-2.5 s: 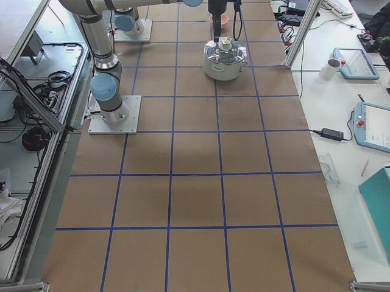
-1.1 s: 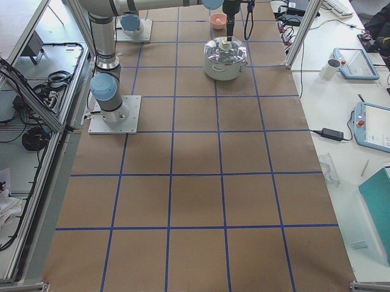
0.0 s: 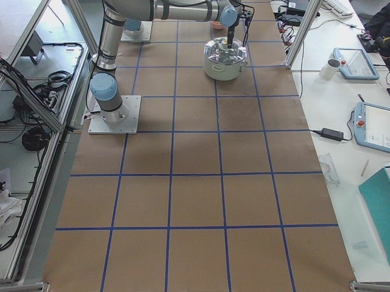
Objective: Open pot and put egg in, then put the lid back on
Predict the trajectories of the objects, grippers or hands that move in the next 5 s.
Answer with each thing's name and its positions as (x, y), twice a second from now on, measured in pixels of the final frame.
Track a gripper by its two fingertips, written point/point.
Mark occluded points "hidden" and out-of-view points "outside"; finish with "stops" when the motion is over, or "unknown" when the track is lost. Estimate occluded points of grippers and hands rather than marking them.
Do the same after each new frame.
glass pot lid: (225, 50) (225, 50) (226, 49) (227, 44) (223, 44) (216, 47) (215, 48) stops
robot's left gripper: (212, 2)/(221, 6) (211, 9)/(219, 12) (210, 13)/(218, 17) (211, 15)/(219, 19) (212, 17)/(220, 20) (213, 18)/(221, 22) (213, 20)/(220, 23) (212, 22)/(220, 25) (213, 23)/(218, 26) (214, 20)/(220, 22) (218, 9)/(223, 11)
robot's right gripper: (231, 38)/(230, 48) (229, 41)/(228, 48) (228, 42)/(227, 47) (229, 35)/(229, 40) (229, 34)/(229, 40) (220, 36)/(220, 43) (216, 39)/(217, 45) stops

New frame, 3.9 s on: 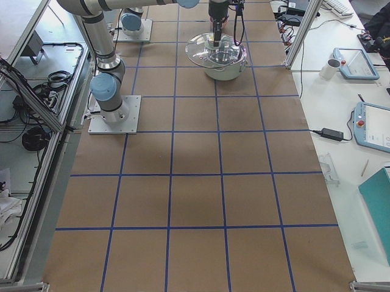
robot's left gripper: (213, 23)/(218, 26) (214, 21)/(219, 24) (217, 12)/(222, 14) (219, 10)/(226, 11) (218, 20)/(224, 21) (216, 34)/(223, 35) (218, 46)/(224, 47) (220, 54)/(226, 56) (219, 60)/(226, 61) (219, 61)/(225, 62) (219, 55)/(229, 57)

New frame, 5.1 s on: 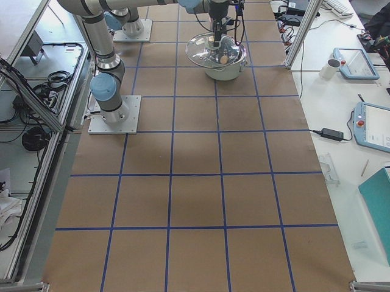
glass pot lid: (213, 50) (219, 48) (225, 46) (227, 46) (226, 48) stops
robot's left gripper: (219, 53)/(229, 54) (219, 32)/(231, 34) outside/(229, 3) outside outside outside stops
robot's right gripper: (216, 39)/(216, 46) (222, 41)/(222, 48) (229, 39)/(229, 44) (230, 36)/(230, 41) (229, 38)/(229, 43) (228, 40)/(228, 45) stops

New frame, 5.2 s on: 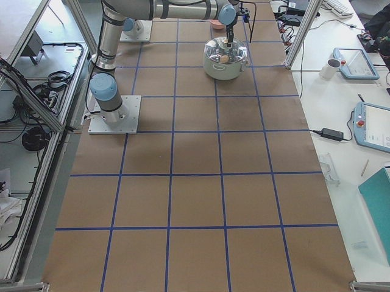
robot's right gripper: (229, 42)/(229, 47) (228, 39)/(229, 47) (228, 30)/(230, 40) (227, 29)/(228, 41) (215, 35)/(216, 47) (212, 35)/(214, 48) stops

